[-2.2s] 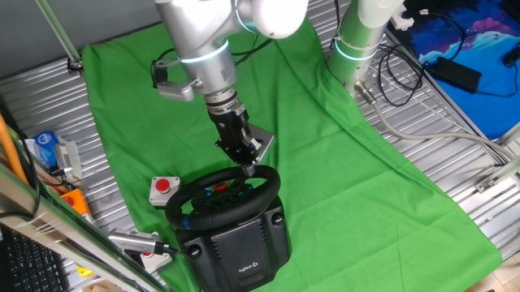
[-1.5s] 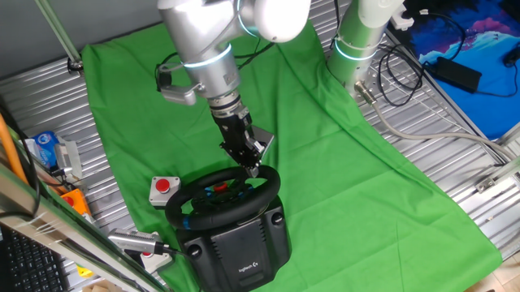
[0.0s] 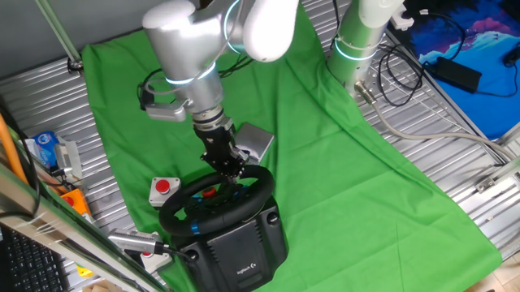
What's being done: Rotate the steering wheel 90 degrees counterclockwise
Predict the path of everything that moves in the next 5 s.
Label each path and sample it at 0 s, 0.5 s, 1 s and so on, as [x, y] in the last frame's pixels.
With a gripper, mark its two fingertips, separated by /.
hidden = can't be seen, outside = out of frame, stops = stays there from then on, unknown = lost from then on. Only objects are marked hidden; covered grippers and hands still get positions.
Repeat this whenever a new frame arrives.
gripper: [236, 182]/[236, 182] [233, 182]/[233, 182] [238, 174]/[238, 174] [242, 168]/[242, 168] stops

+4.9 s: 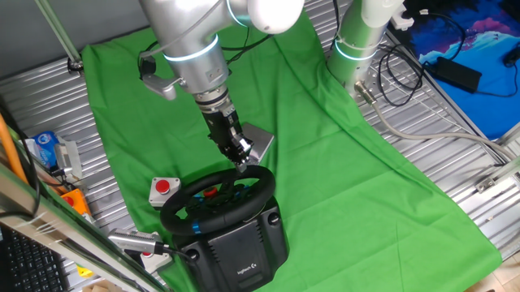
gripper: [242, 168]/[242, 168] [240, 170]/[240, 170] [240, 175]/[240, 175] [240, 177]/[240, 177] [239, 179]/[239, 179] [239, 180]/[239, 180] [237, 180]/[237, 180] [234, 181]/[234, 181] [229, 183]/[229, 183] [219, 185]/[219, 185] [220, 180]/[220, 180]

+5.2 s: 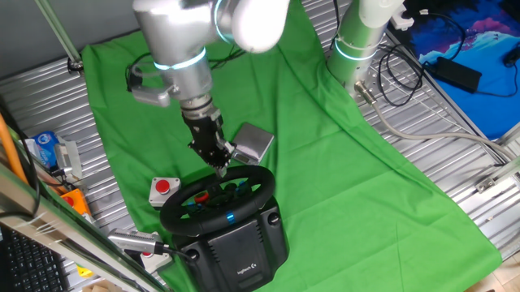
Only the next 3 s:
gripper: [222, 173]/[222, 173] [225, 163]/[225, 163] [227, 163]/[227, 163] [226, 163]/[226, 163] [227, 162]/[227, 162] [221, 156]/[221, 156] [203, 142]/[203, 142]

